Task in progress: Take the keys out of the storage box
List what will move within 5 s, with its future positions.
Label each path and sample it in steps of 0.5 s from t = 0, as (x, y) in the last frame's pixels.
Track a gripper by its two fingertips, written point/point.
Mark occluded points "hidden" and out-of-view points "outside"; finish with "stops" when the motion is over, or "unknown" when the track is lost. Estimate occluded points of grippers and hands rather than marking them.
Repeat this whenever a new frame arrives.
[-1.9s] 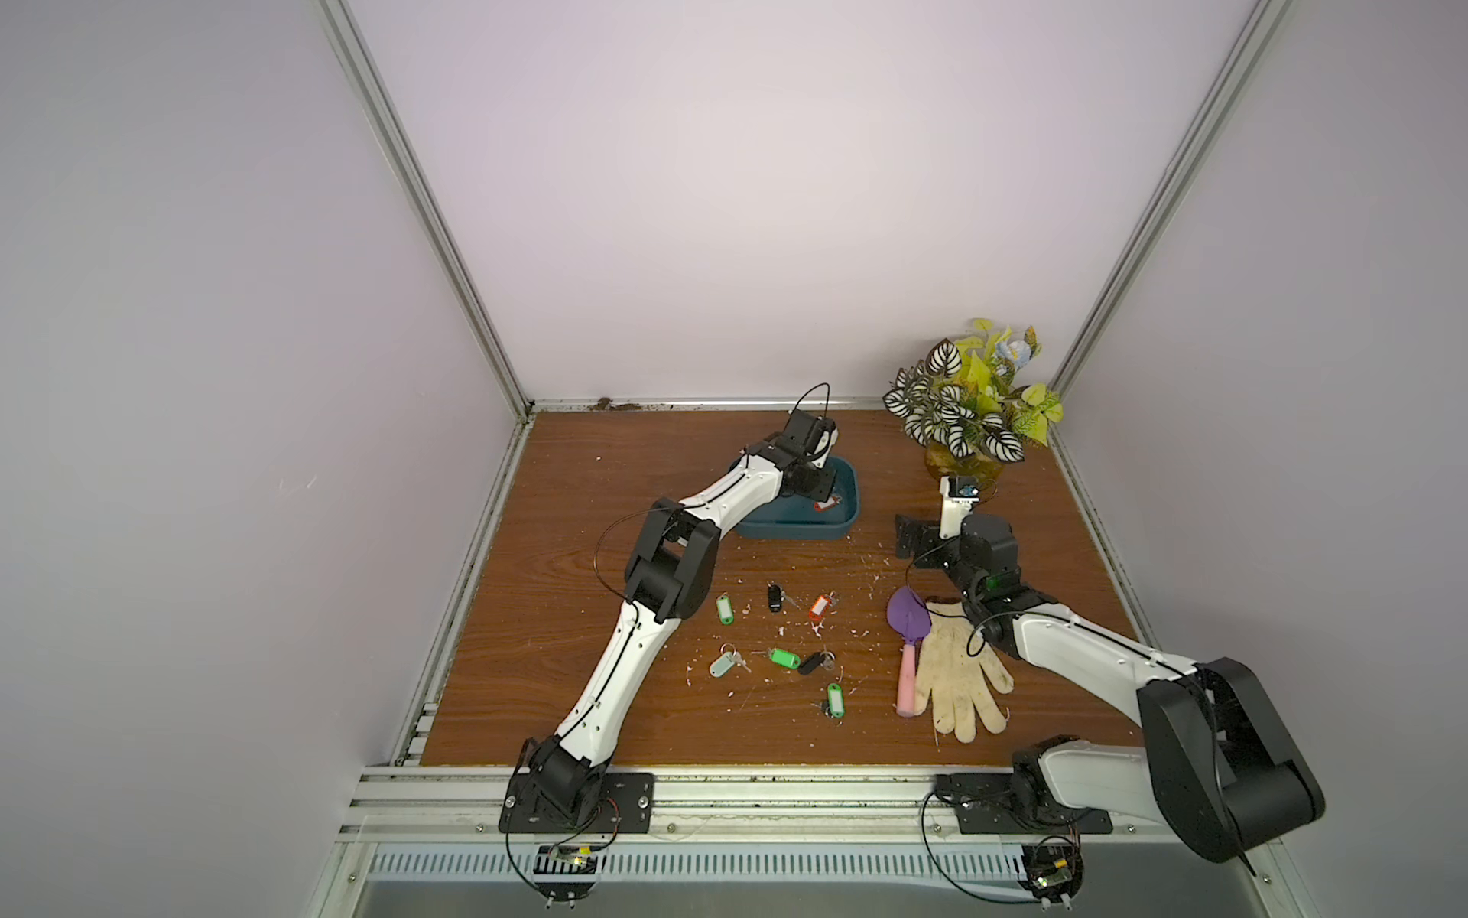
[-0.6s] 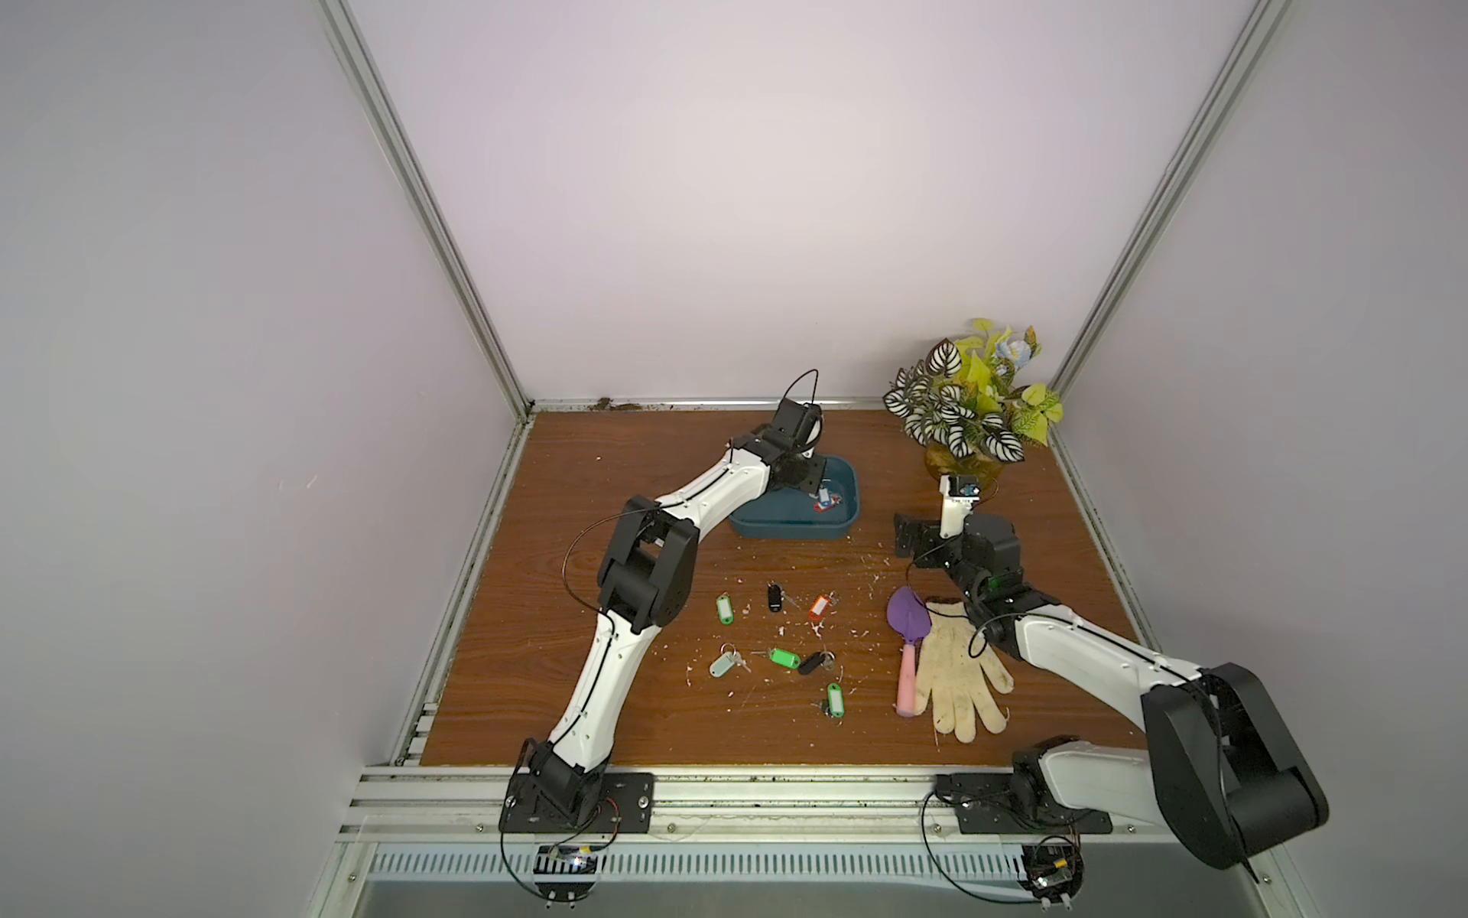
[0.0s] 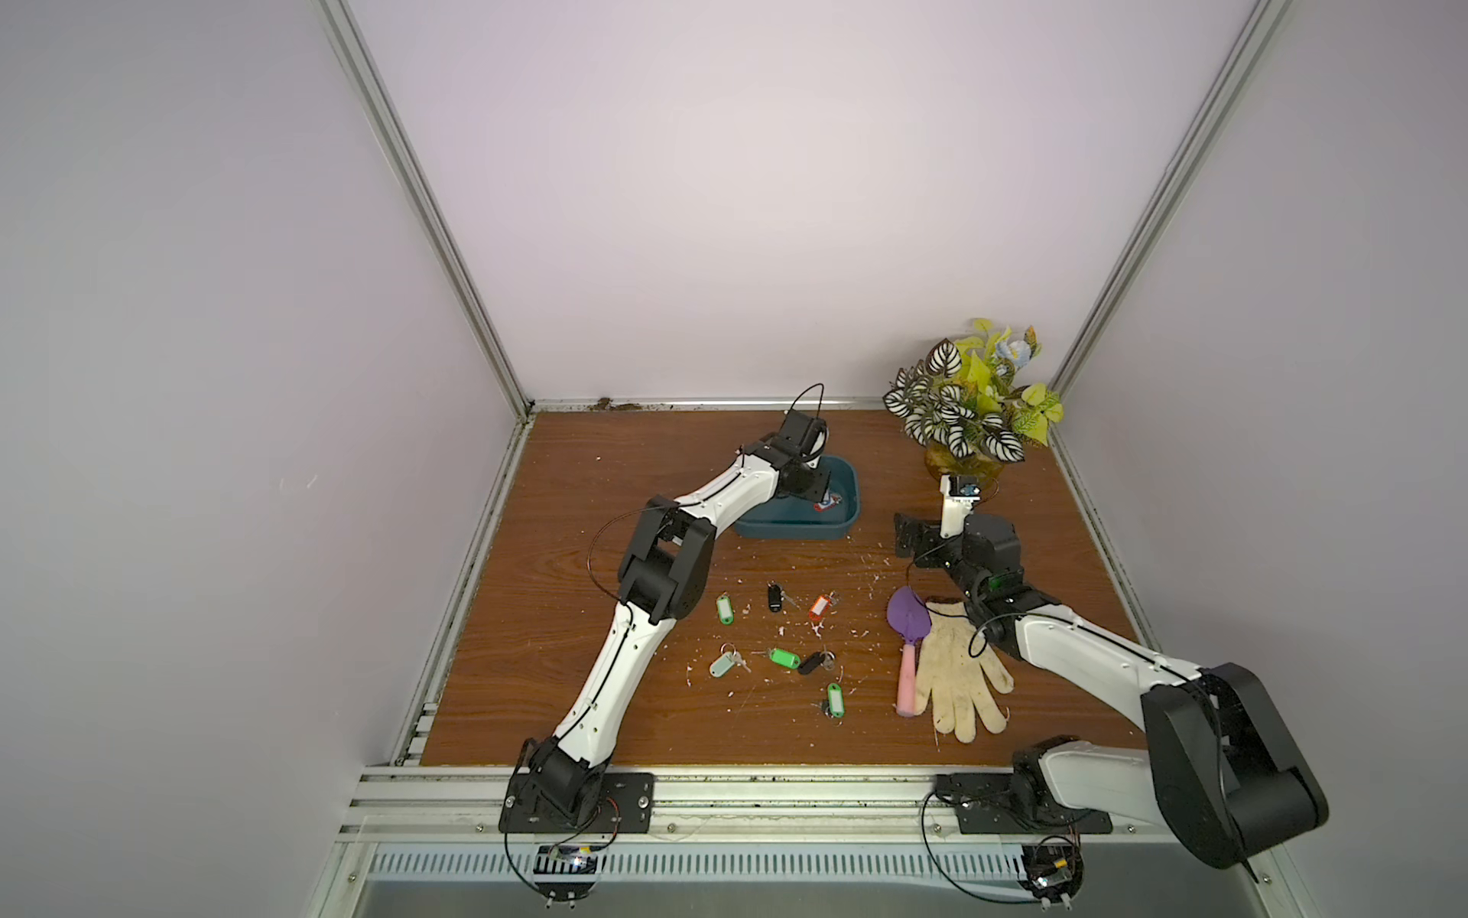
key with blue tag: (826, 493) (826, 493) hidden hidden hidden (775, 695) stops
robot's left gripper: (812, 483)/(827, 487) (822, 485)/(822, 485) (823, 468)/(824, 468) (801, 475)/(801, 475) (784, 599)/(784, 599) (778, 695)/(778, 695) (773, 701)/(774, 702) (760, 693)/(785, 709) (710, 529)/(760, 534) (701, 493)/(736, 479) (690, 493)/(723, 477)
robot's right gripper: (897, 514)/(948, 514) (898, 514)/(949, 514) (898, 514)/(949, 514) (892, 515)/(941, 513) (870, 515)/(911, 507) (849, 526)/(888, 514) (839, 536)/(879, 522) (841, 535)/(882, 521) (816, 516)/(859, 503) (780, 500)/(819, 482) (768, 535)/(788, 505)

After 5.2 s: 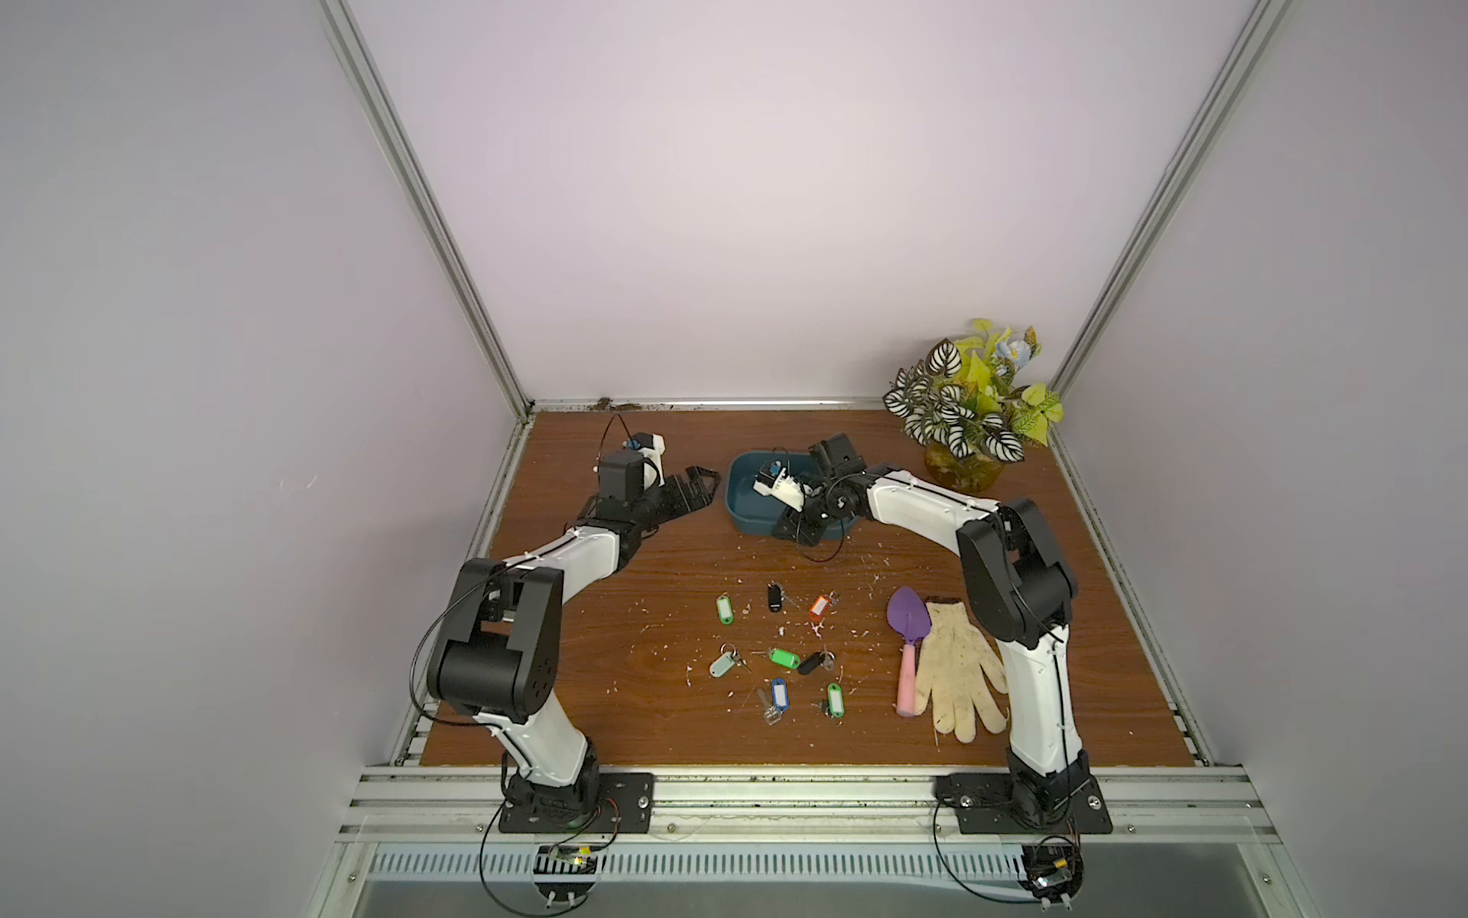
robot's right gripper: (773, 532)/(780, 521) (769, 500)/(769, 498) (768, 509)/(768, 507) (785, 530)/(790, 518) (802, 481)/(819, 473) (810, 475)/(835, 473) (792, 479)/(818, 476) (764, 470)/(786, 467) (812, 469)/(837, 467) stops

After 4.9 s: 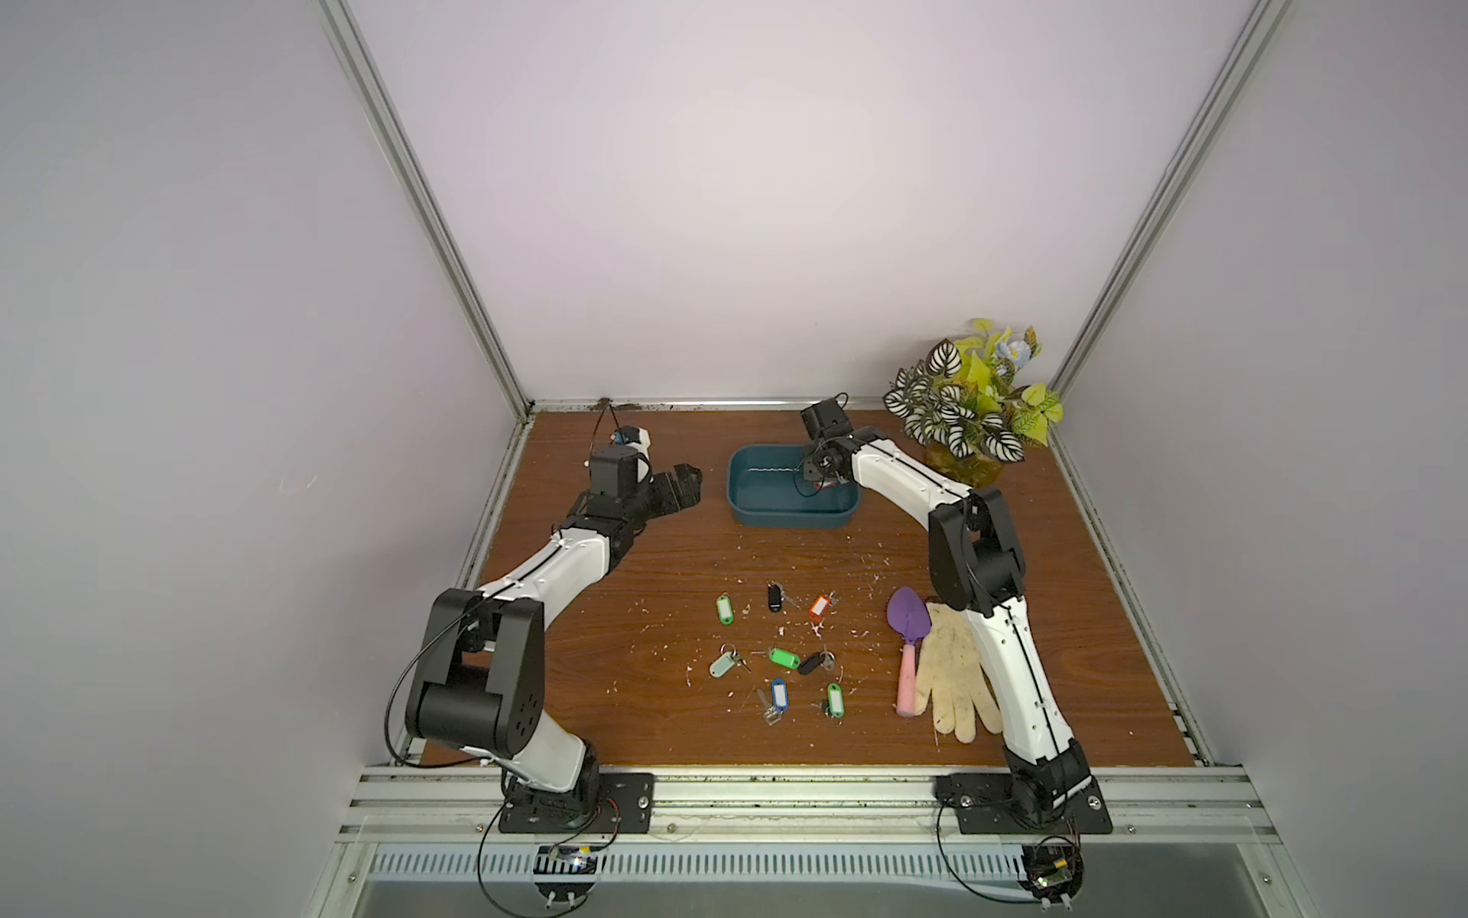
key with red tag: (826, 482) (828, 482) hidden hidden hidden (798, 475) stops
robot's right gripper: (817, 463)/(835, 463) (823, 466)/(841, 465) (825, 461)/(844, 459) (812, 467)/(831, 467) (788, 456)/(806, 457) (790, 456)/(808, 456) (798, 458)/(817, 459) (800, 461)/(814, 461) (807, 459)/(807, 459) (796, 450)/(797, 450) (788, 437)/(802, 436)

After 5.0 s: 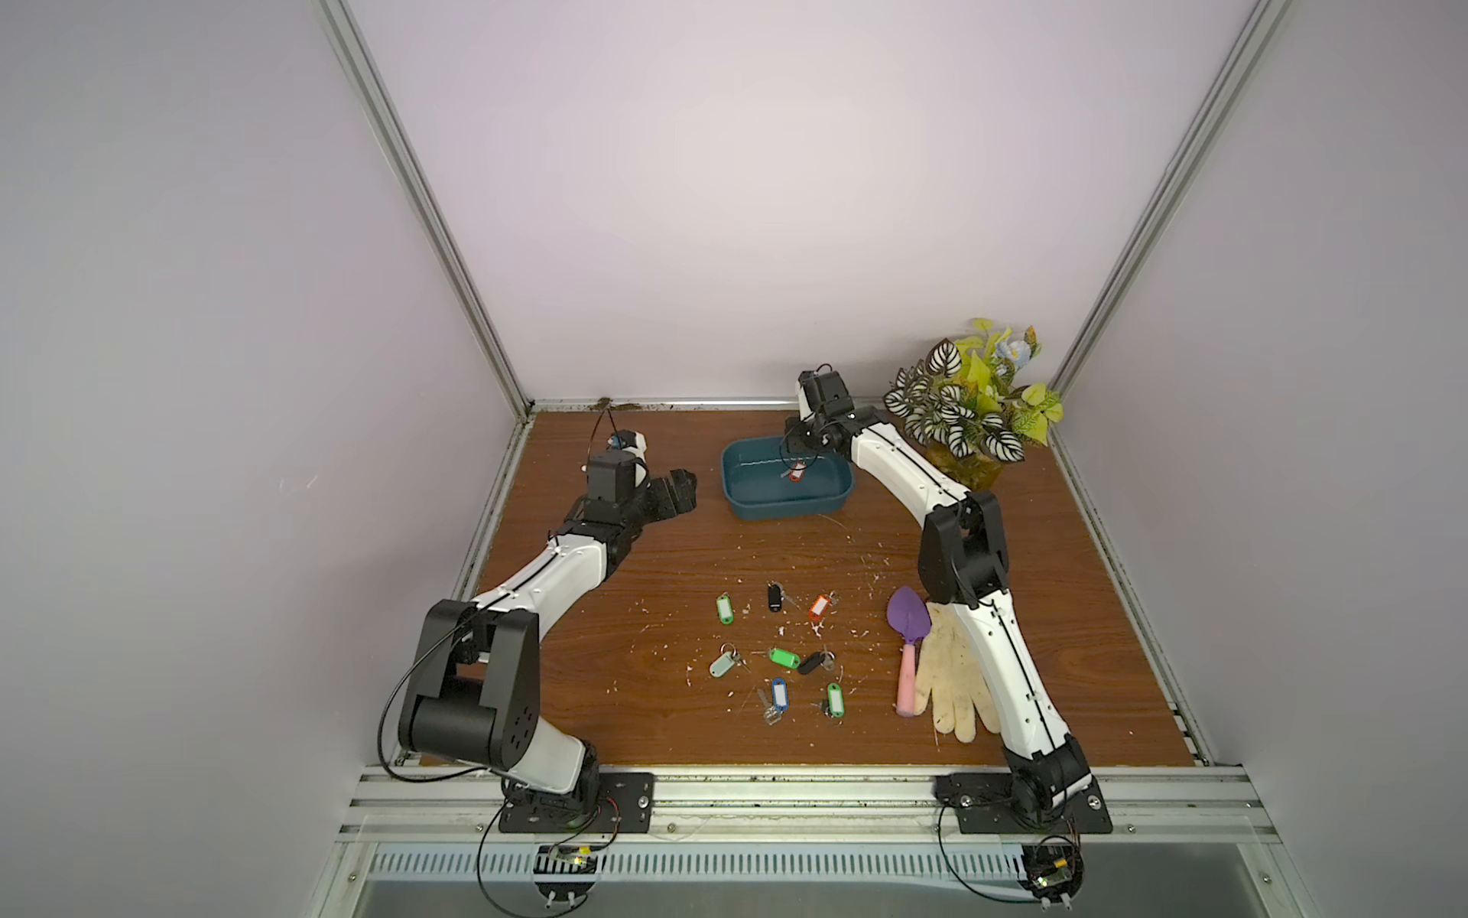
key with red tag: (794, 470) (794, 475) (794, 475) (794, 469) (786, 475) (763, 633) (748, 711) (734, 705) stops
robot's left gripper: (652, 491)/(696, 478) (651, 491)/(696, 478) (651, 491)/(696, 478) (651, 490)/(695, 477) (652, 490)/(696, 478) (664, 501)/(702, 485) (658, 496)/(697, 480) (655, 498)/(695, 481) (652, 498)/(693, 482) (592, 513)/(645, 493) (583, 558)/(640, 556)
robot's right gripper: (789, 435)/(802, 434) (793, 458)/(809, 456) (798, 458)/(799, 458) (799, 452)/(799, 452) (791, 440)/(792, 440) (754, 602)/(754, 601) (734, 697)/(734, 696) (717, 691)/(717, 690) (722, 709)/(723, 664) (875, 549)/(931, 523) (937, 545)/(994, 543)

